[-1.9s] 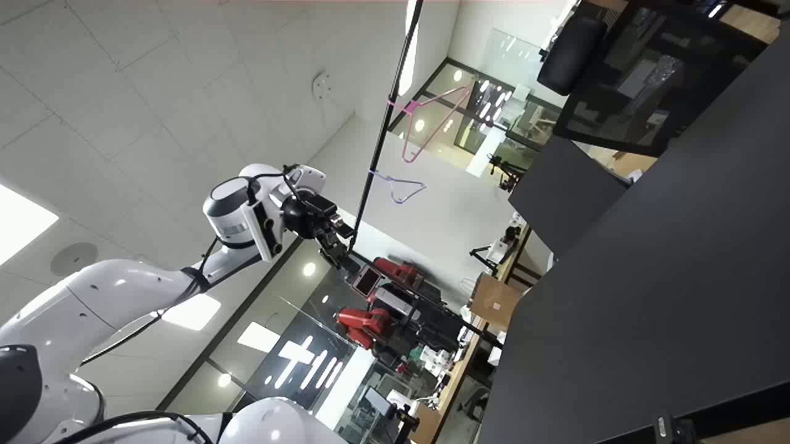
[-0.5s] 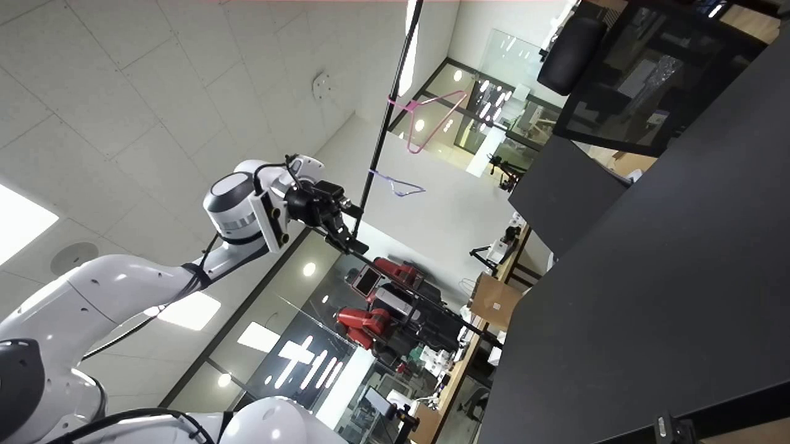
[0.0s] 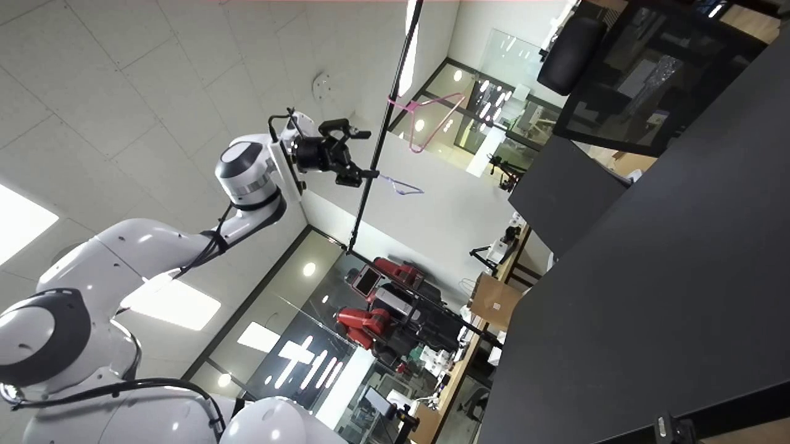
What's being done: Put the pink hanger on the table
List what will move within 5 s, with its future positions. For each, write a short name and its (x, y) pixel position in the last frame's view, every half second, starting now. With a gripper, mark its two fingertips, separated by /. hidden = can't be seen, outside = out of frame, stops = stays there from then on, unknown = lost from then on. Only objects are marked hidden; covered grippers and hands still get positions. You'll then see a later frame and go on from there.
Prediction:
pink hanger: (430, 118) (430, 118) (430, 118) (430, 118) (430, 118) (430, 118) (427, 122) (424, 117) (420, 110) (412, 107) (403, 107)
gripper: (370, 134)/(378, 170) (379, 106)/(382, 136) (385, 106)/(386, 136) (385, 106)/(385, 135) (400, 101)/(399, 128) (410, 103)/(407, 128) (409, 104)/(408, 117) (409, 103)/(409, 105) (405, 96)/(405, 98) (396, 86)/(396, 88) (393, 89)/(393, 91)

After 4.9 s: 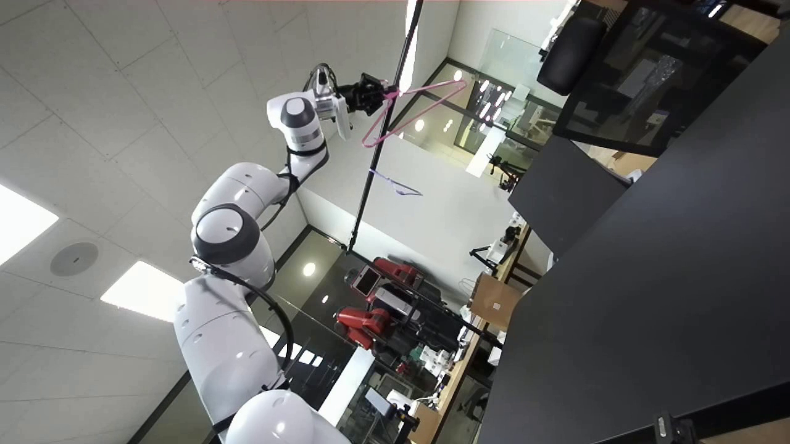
pink hanger: (406, 106) (395, 109) (409, 116) (472, 107) (536, 97) (575, 98) (604, 99) (612, 101) (654, 110) (696, 119) (709, 121)
gripper: (395, 88)/(395, 90) (386, 91)/(386, 93) (401, 97)/(401, 99) (446, 91)/(446, 93) (514, 79)/(514, 81) (578, 81)/(578, 82) (578, 80)/(578, 82) (579, 81)/(579, 82) (618, 90)/(618, 91) (663, 98)/(664, 99) (667, 102)/(667, 102)

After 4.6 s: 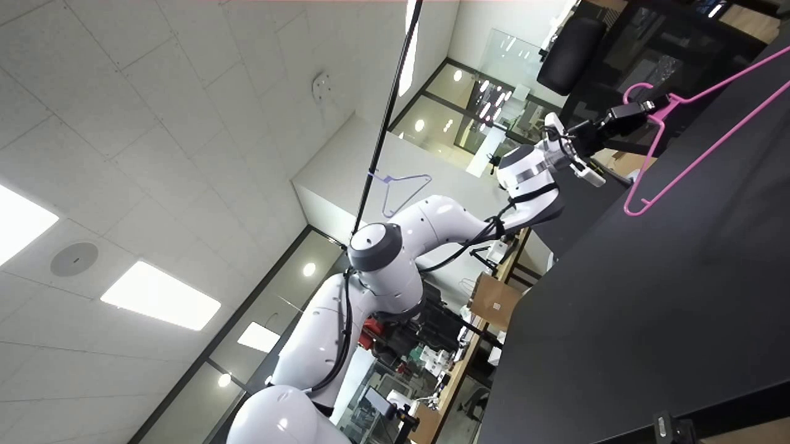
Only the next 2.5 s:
pink hanger: (705, 121) (710, 121) (716, 122) (722, 123) (732, 132) (741, 147)
gripper: (666, 99)/(666, 100) (665, 99)/(666, 100) (670, 94)/(670, 95) (685, 98)/(686, 98) (692, 99)/(697, 103) (652, 105)/(657, 125)

